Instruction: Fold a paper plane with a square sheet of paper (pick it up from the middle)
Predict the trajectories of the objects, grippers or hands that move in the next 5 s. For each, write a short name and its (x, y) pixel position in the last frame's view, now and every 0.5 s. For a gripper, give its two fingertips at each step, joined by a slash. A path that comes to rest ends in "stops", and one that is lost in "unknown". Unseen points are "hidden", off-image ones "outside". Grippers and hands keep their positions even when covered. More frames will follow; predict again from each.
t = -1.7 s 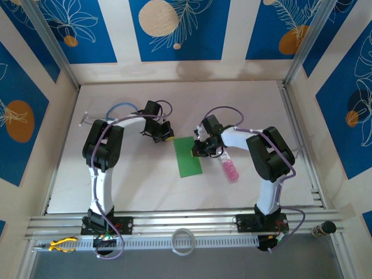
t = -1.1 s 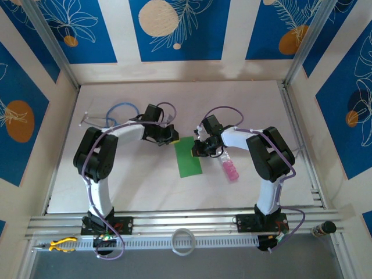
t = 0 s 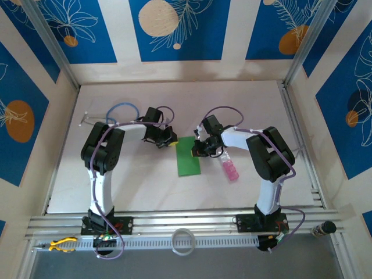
robot's left gripper: (176, 142)/(177, 142) (174, 138)/(175, 137) (171, 136)/(173, 135) (178, 144)/(179, 143) (177, 150)/(178, 149) stops
robot's right gripper: (194, 156)/(194, 156) (194, 156)/(194, 156) (194, 158)/(194, 158) (194, 158)/(197, 159) (199, 164)/(205, 166) (200, 170)/(206, 174) (200, 174)/(206, 178) (198, 174)/(204, 178) (198, 177)/(204, 182) (195, 178)/(201, 182) (195, 174)/(200, 179)

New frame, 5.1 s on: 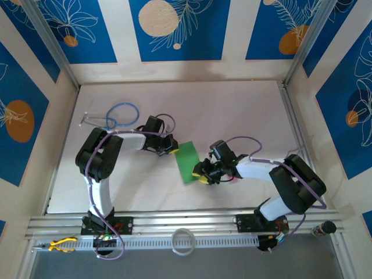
robot's right gripper: (194, 174)/(200, 179) (194, 170)/(200, 175) (194, 162)/(201, 167) (192, 160)/(198, 164) (193, 161)/(197, 163) (194, 160)/(197, 162) (194, 161)/(198, 163) (195, 161)/(199, 163) (196, 164)/(199, 165) stops

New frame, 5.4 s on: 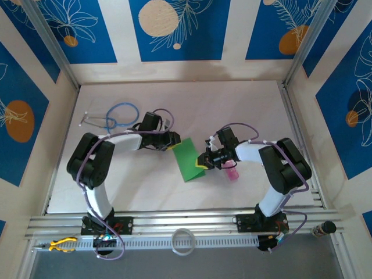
robot's left gripper: (175, 145)/(180, 142) (172, 142)/(178, 139) (169, 147)/(174, 144) (178, 154)/(180, 153) (180, 159)/(180, 159) (180, 159)/(180, 159) (180, 159)/(182, 159) (189, 161)/(196, 165) (190, 164)/(196, 172) (191, 165)/(193, 167) (192, 167)/(192, 167)
robot's right gripper: (196, 165)/(197, 165) (193, 164)/(194, 164) (192, 163)/(192, 163) (191, 161)/(193, 163) (190, 160)/(192, 162) (189, 157)/(192, 160) (193, 156)/(194, 157) (193, 156)/(194, 157) (192, 155)/(193, 155) (193, 155)/(193, 156) (197, 152)/(200, 156)

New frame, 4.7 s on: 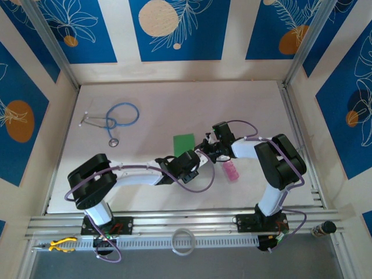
robot's left gripper: (192, 166)/(192, 166) (192, 165)/(193, 165) (195, 160)/(196, 160) (195, 160)/(195, 160) (191, 158)/(191, 159) (187, 158)/(187, 159) (185, 157)/(186, 157) stops
robot's right gripper: (193, 155)/(194, 156) (203, 150)/(209, 155) (205, 163)/(205, 163) (201, 170)/(201, 170) stops

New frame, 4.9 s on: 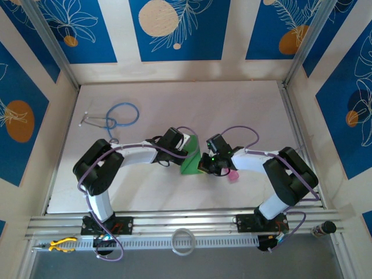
robot's right gripper: (201, 168)/(201, 168) (201, 168)/(201, 168) (199, 160)/(199, 160) (190, 156)/(190, 156) (192, 160)/(192, 160) (194, 153)/(194, 153) (199, 153)/(199, 153) (202, 152)/(202, 152) (199, 149)/(199, 149) (196, 156)/(196, 156) (197, 157)/(197, 157)

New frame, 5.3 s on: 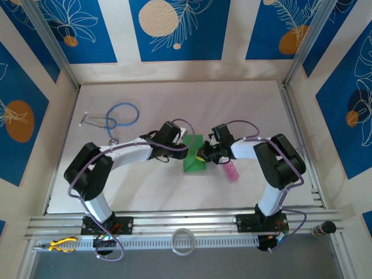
robot's left gripper: (181, 152)/(185, 153) (194, 160)/(194, 160) (192, 166)/(192, 166) (190, 171)/(190, 171) (186, 176)/(187, 176) (190, 163)/(191, 163) (189, 168)/(189, 168) (187, 171)/(187, 171) stops
robot's right gripper: (198, 156)/(198, 156) (198, 156)/(198, 156) (198, 156)/(198, 156) (198, 157)/(198, 157) (198, 158)/(198, 158) (197, 157)/(197, 157) (197, 158)/(197, 158) (188, 159)/(188, 159) (195, 157)/(195, 157) (199, 152)/(199, 152) (194, 150)/(194, 150)

